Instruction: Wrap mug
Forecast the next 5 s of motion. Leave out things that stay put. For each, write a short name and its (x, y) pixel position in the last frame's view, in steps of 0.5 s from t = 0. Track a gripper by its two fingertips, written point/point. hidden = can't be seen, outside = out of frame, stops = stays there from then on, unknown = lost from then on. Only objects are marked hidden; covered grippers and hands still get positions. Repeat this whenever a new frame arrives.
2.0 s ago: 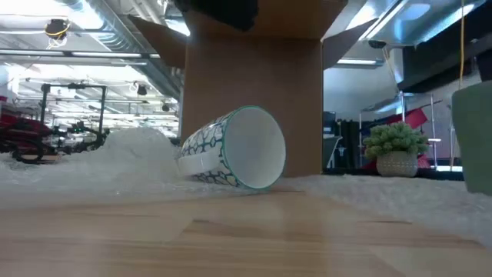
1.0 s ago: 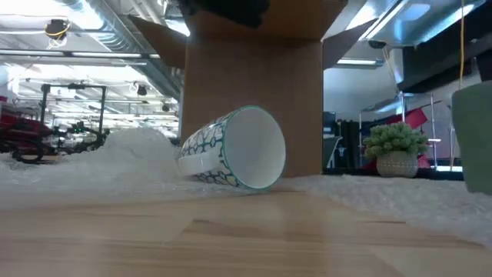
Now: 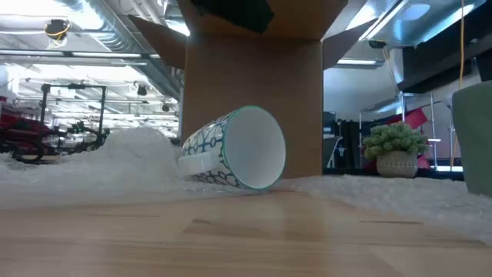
green mug: (483, 138) (483, 138) (486, 135) hidden (480, 142) (478, 145) (470, 145) (461, 145) (441, 142) (435, 141) (422, 139)
bubble wrap sheet: (414, 198) (414, 198) (417, 197) (433, 145) (399, 130) (408, 141) (392, 133) (376, 125) (373, 120) stops
left gripper: (263, 32)/(273, 15) (263, 32)/(272, 15) (263, 32)/(272, 15) (264, 35)/(274, 18) (267, 38)/(275, 20) (271, 37)/(281, 17) (298, 35)/(312, 14) (325, 34)/(343, 11) (337, 65)/(354, 45) (338, 75)/(355, 55) (338, 75)/(355, 55)
right gripper: outside outside outside outside (458, 72)/(472, 75) (406, 73)/(422, 72) (398, 56)/(415, 55) (390, 38)/(409, 38) (376, 41)/(395, 41) (388, 42)/(411, 36) outside

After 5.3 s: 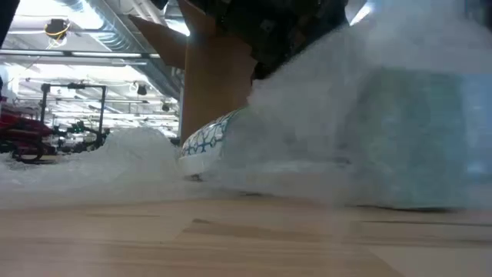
bubble wrap sheet: (373, 119) (371, 121) (370, 123) (370, 125) (373, 125) (369, 132) (373, 134) (377, 135) stops
left gripper: (338, 75)/(355, 54) (343, 76)/(361, 55) (347, 77)/(367, 57) (351, 78)/(373, 58) (354, 81)/(381, 58) (355, 83)/(388, 60) (355, 82)/(389, 58) (355, 82)/(391, 55) (356, 79)/(391, 54) stops
right gripper: outside outside outside (461, 36)/(477, 53) (469, 50)/(486, 81) (454, 58)/(486, 83) (442, 56)/(483, 68) (430, 54)/(480, 54) (418, 47)/(483, 47) (417, 42)/(485, 42) (437, 42)/(482, 44)

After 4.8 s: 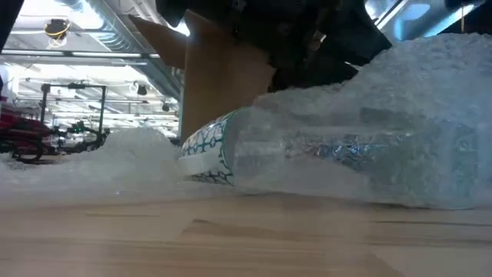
green mug: (423, 140) (423, 140) (420, 140) (400, 139) (395, 139) (396, 139) (397, 139) stops
bubble wrap sheet: (381, 135) (381, 133) (377, 133) (367, 134) (362, 132) (363, 133) (365, 136) stops
left gripper: (357, 77)/(392, 52) (357, 77)/(392, 52) (354, 78)/(389, 55) (297, 65)/(319, 36) (335, 58)/(359, 36) (355, 69)/(384, 50) (365, 84)/(397, 67) (375, 88)/(411, 75) (376, 87)/(411, 75) stops
right gripper: (446, 42)/(488, 42) (423, 42)/(472, 46) (413, 48)/(469, 52) (402, 53)/(457, 66) (391, 63)/(444, 78) (391, 56)/(444, 78) (395, 45)/(445, 74) (408, 73)/(446, 75) (411, 75)/(445, 75) stops

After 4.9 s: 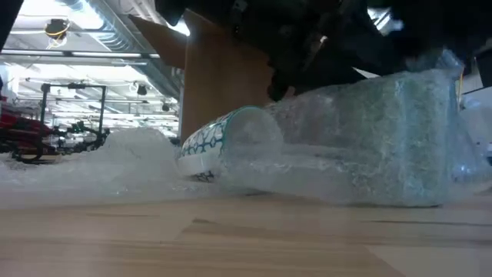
green mug: (401, 139) (401, 139) (408, 138) (410, 138) (410, 138) (408, 138) (406, 138) (406, 138) (405, 138) (404, 138) (412, 138)
left gripper: (377, 87)/(411, 75) (392, 77)/(419, 68) (377, 86)/(406, 69) (377, 86)/(404, 71) (377, 86)/(404, 71) (355, 62)/(378, 41) (334, 38)/(352, 11) (329, 51)/(348, 29) (325, 58)/(344, 40) (324, 60)/(342, 43) (327, 55)/(346, 37)
right gripper: (414, 75)/(446, 75) (411, 75)/(442, 75) (411, 71)/(442, 71) (411, 71)/(442, 71) (411, 71)/(442, 71) (406, 74)/(438, 73) (400, 77)/(434, 75) (400, 76)/(434, 74) (397, 77)/(434, 76) (398, 81)/(439, 81) (404, 83)/(449, 83)

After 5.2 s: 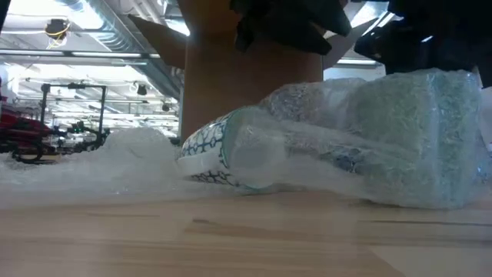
green mug: (417, 138) (425, 138) (428, 138) (439, 138) (434, 138) (429, 138) (430, 138) (431, 138) stops
bubble wrap sheet: (373, 137) (378, 137) (386, 140) (396, 136) (396, 132) (396, 133) (398, 136) (400, 139) stops
left gripper: (330, 52)/(349, 32) (332, 75)/(354, 60) (281, 112)/(309, 104) (361, 80)/(391, 54) (374, 69)/(401, 48) (377, 69)/(404, 52) (379, 75)/(404, 63) (378, 80)/(402, 69) (372, 82)/(398, 70) (367, 85)/(394, 71) (359, 81)/(388, 65)
right gripper: (407, 83)/(454, 83) (415, 83)/(461, 83) (419, 83)/(465, 83) (427, 83)/(473, 83) (426, 83)/(472, 83) (423, 81)/(471, 81) (425, 81)/(479, 82) (426, 80)/(485, 83) (425, 79)/(486, 84) (423, 78)/(487, 84) (426, 84)/(484, 99)

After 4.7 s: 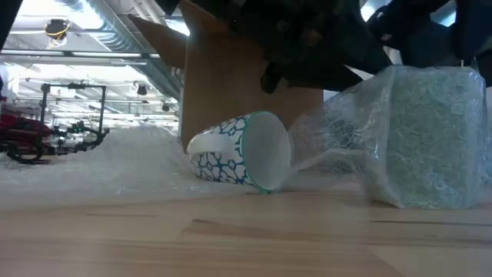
green mug: (433, 138) (435, 138) (456, 136) (489, 131) (490, 131) (490, 131) (489, 134) (488, 137) (488, 137) (464, 139) (429, 142)
bubble wrap sheet: (401, 140) (404, 141) (409, 140) (418, 138) (419, 140) (419, 139) (415, 135) (410, 129) (406, 122) (401, 117) (396, 114)
white and teal patterned mug: (241, 152) (241, 152) (240, 151) (238, 151) (235, 150) (224, 147) stops
left gripper: (364, 86)/(392, 71) (355, 78)/(385, 61) (342, 61)/(369, 39) (350, 86)/(370, 64) (333, 142)/(354, 121) (321, 156)/(343, 134) (327, 140)/(348, 126) (338, 117)/(356, 111) (357, 91)/(369, 85) (381, 63)/(394, 57) (400, 40)/(415, 34)
right gripper: (423, 77)/(487, 85) (428, 89)/(482, 109) (430, 96)/(479, 123) outside outside outside outside outside outside outside outside

